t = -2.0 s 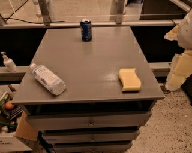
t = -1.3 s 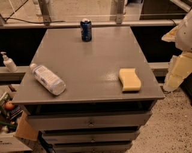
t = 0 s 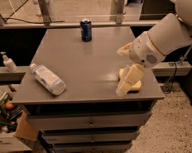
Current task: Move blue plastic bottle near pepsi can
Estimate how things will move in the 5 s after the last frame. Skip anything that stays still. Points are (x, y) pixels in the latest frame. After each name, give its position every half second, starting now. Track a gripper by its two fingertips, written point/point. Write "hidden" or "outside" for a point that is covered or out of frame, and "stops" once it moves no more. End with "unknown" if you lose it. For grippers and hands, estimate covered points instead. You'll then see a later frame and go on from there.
clear plastic bottle with blue and white label: (48, 79) (48, 79) (48, 79) (48, 79) (48, 79) (48, 79) (48, 79) (48, 79) (48, 79) (47, 78) (52, 73)
robot gripper with yellow fingers: (119, 94)/(117, 52) (106, 92)/(107, 52) (93, 90)/(97, 52) (81, 90)/(86, 53) (69, 91)/(76, 55) (60, 95)/(69, 58) (51, 97)/(61, 59) (46, 98)/(58, 62) (42, 98)/(55, 69) (45, 91)/(54, 71) (55, 81)/(61, 66)

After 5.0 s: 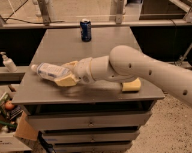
clear plastic bottle with blue and white label: (52, 73) (72, 61) (84, 56) (87, 44) (88, 36) (88, 38) (89, 40) (90, 40) (90, 41) (89, 42) (87, 44)
robot gripper with yellow fingers: (55, 81)/(61, 66) (73, 69)/(80, 55) (85, 63)/(92, 50) (89, 51)/(96, 39) (92, 42)/(97, 30) (91, 43)/(96, 32) (92, 44)/(97, 33) (93, 44)/(97, 33) (93, 45)/(98, 35) (93, 47)/(98, 37) (92, 52)/(97, 38)

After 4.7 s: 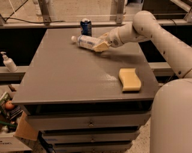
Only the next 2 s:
robot gripper with yellow fingers: (93, 48)/(97, 38) (92, 54)/(97, 39) (92, 55)/(100, 35) (94, 53)/(105, 28) (97, 49)/(110, 22)

